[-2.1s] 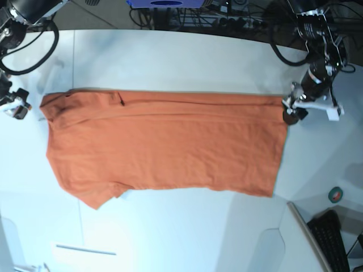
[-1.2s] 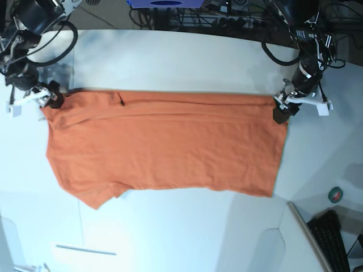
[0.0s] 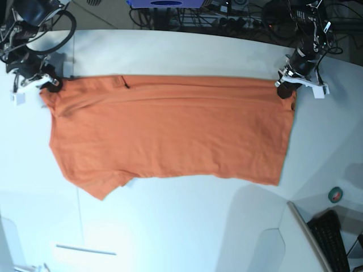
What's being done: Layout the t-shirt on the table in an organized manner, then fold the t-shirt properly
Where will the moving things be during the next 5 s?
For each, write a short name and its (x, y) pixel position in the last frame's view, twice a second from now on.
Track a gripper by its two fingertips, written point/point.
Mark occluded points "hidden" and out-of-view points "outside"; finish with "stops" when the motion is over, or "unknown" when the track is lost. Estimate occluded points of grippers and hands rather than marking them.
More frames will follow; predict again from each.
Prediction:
orange t-shirt: (168, 129) (168, 117) (166, 114) (161, 114) (160, 114) (160, 114) (160, 114) (160, 114) (160, 114) (161, 113) (163, 112)
robot's left gripper: (284, 93)/(283, 94) (286, 85)/(285, 86) (291, 84)/(282, 89) (329, 82)/(317, 91) (310, 105)/(310, 105) (316, 74)/(311, 77) (305, 62)/(292, 71) (290, 72)/(281, 77) (289, 72)/(286, 74) (288, 72)/(287, 73) (304, 68)/(292, 75)
robot's right gripper: (56, 89)/(55, 88) (58, 73)/(57, 72) (50, 77)/(46, 74) (38, 74)/(28, 68) (45, 118)/(44, 117) (34, 82)/(20, 73) (46, 76)/(36, 66) (46, 80)/(36, 70) (47, 80)/(36, 70) (47, 81)/(37, 70) (44, 85)/(31, 77)

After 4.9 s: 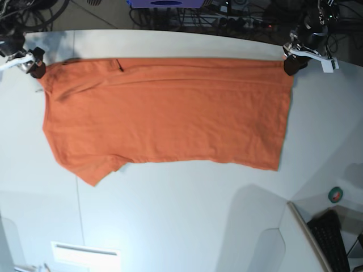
robot's left gripper: (297, 69)/(289, 74) (330, 64)/(319, 73) (332, 63)/(321, 72) (333, 64)/(322, 73) (333, 64)/(322, 72) (333, 63)/(322, 72) (333, 63)/(322, 72) (333, 63)/(322, 72) (334, 63)/(323, 72) (334, 63)/(322, 72) (297, 113)/(297, 113)
robot's right gripper: (37, 79)/(25, 69) (51, 101)/(37, 93) (55, 84)/(52, 82) (66, 68)/(58, 64) (66, 75)/(55, 69) (66, 79)/(56, 74) (53, 97)/(53, 97) (45, 101)/(45, 101) (54, 88)/(54, 87) (60, 94)/(60, 94) (51, 129)/(51, 129)

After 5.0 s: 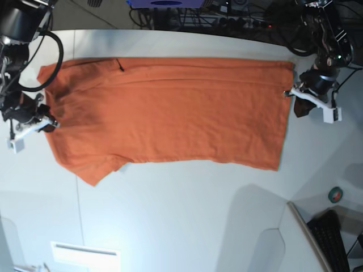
orange t-shirt: (163, 112) (163, 112) (161, 104) stops
robot's left gripper: (297, 113)/(297, 113) (274, 99)/(274, 99) (277, 95)/(277, 95) (291, 135)/(291, 135) (305, 144)/(285, 149) (286, 160)/(266, 163) (281, 163)/(262, 165) (267, 165)/(266, 165) (265, 157)/(264, 157) (273, 149)/(272, 149) (273, 150)/(272, 150)
robot's right gripper: (51, 129)/(51, 129) (51, 102)/(51, 102) (47, 87)/(47, 87) (45, 156)/(35, 151) (61, 153)/(43, 145) (53, 147)/(52, 146) (54, 146)/(53, 146) (53, 146)/(52, 146) (50, 156)/(50, 156) (60, 156)/(46, 150) (61, 174)/(44, 171)

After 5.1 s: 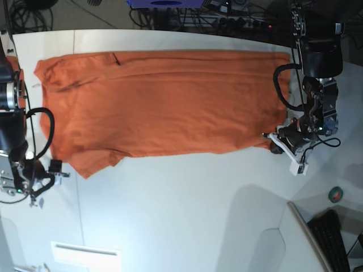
orange t-shirt: (159, 105) (159, 105) (159, 105) (158, 104) (156, 101) (153, 95) (156, 91) (156, 90) (155, 87) (154, 82) (154, 80)
robot's left gripper: (273, 150)/(272, 150) (273, 150)/(272, 150) (273, 149)/(272, 149) (273, 146)/(273, 146) (281, 133)/(280, 133) (279, 112)/(279, 111) (280, 118)/(279, 118) (282, 124)/(281, 124) (279, 104)/(278, 103) (278, 94)/(277, 93) (282, 95)/(281, 94)
robot's right gripper: (58, 173)/(41, 170) (66, 165)/(50, 163) (61, 165)/(59, 165) (62, 168)/(62, 168) (63, 158)/(63, 158) (56, 151)/(56, 151) (48, 140)/(48, 140) (50, 138)/(49, 138) (40, 131)/(39, 131) (44, 107)/(44, 107) (37, 107)/(36, 107)

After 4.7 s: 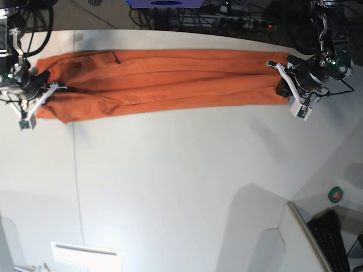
robot's left gripper: (280, 93)/(279, 93) (278, 92)/(277, 92) (280, 91)/(280, 90) (280, 88)/(279, 88) (308, 103)/(290, 98) (271, 88)/(271, 88) (260, 103)/(260, 103) (265, 111)/(265, 111) (295, 108)/(282, 107) (282, 98)/(264, 98) (275, 97)/(272, 98)
robot's right gripper: (44, 106)/(44, 106) (38, 107)/(37, 107) (39, 99)/(38, 99) (39, 100)/(39, 100) (24, 106)/(14, 104) (35, 105)/(35, 105) (48, 93)/(48, 93) (43, 104)/(43, 104) (44, 106)/(44, 106) (44, 106)/(44, 106) (49, 105)/(49, 105)

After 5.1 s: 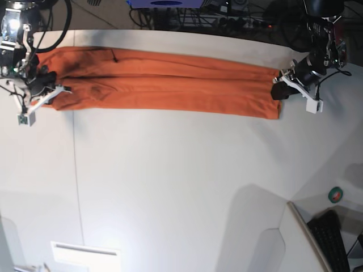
orange t-shirt: (153, 83) (155, 81) (145, 81) (137, 81) stops
robot's left gripper: (277, 98)/(275, 98) (274, 103)/(271, 102) (218, 92)/(215, 90) (184, 89)/(181, 87) (176, 86)/(173, 84) (180, 89)/(176, 88) (180, 87)/(177, 85) (180, 87)/(177, 86) (159, 89)/(140, 72) (261, 106)/(261, 106) (327, 71)/(327, 72)
robot's right gripper: (49, 105)/(49, 105) (48, 105)/(48, 105) (47, 107)/(47, 107) (47, 107)/(47, 107) (47, 106)/(47, 106) (47, 106)/(47, 106) (48, 106)/(47, 106) (48, 106)/(47, 106) (48, 106)/(48, 106) (79, 118)/(78, 118) (168, 101)/(149, 110)

